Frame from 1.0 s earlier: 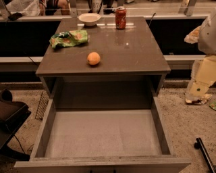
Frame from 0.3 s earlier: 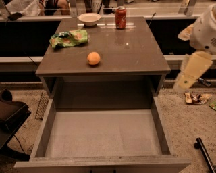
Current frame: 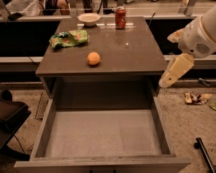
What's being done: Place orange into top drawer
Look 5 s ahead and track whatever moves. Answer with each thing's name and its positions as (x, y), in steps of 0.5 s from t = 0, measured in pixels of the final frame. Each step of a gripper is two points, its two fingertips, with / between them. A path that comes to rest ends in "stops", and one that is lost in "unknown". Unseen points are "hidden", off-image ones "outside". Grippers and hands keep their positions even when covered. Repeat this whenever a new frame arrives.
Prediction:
robot gripper with yellow fingers: (161, 85)/(168, 38) (143, 80)/(158, 40) (129, 76)/(153, 39) (128, 73)/(153, 36) (116, 69)/(141, 36) (102, 66)/(126, 37) (90, 66)/(114, 39) (88, 63)/(106, 44) (87, 61)/(98, 50) (87, 59)/(96, 50) (86, 59)/(94, 50)

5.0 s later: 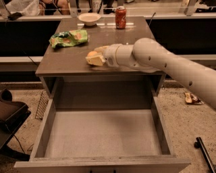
orange: (93, 57) (92, 55) (91, 61) (103, 86) (104, 98) (101, 103) (97, 107) (94, 110) (92, 113) stops
robot gripper with yellow fingers: (86, 59)/(94, 50) (85, 57)/(94, 47) (84, 64)/(93, 52) (96, 89)/(105, 77) (98, 101)/(106, 89) (94, 105)/(102, 95) (90, 110)/(98, 100) (89, 113)/(96, 103) (87, 117)/(93, 106) (86, 117)/(92, 106) (84, 122)/(98, 103)

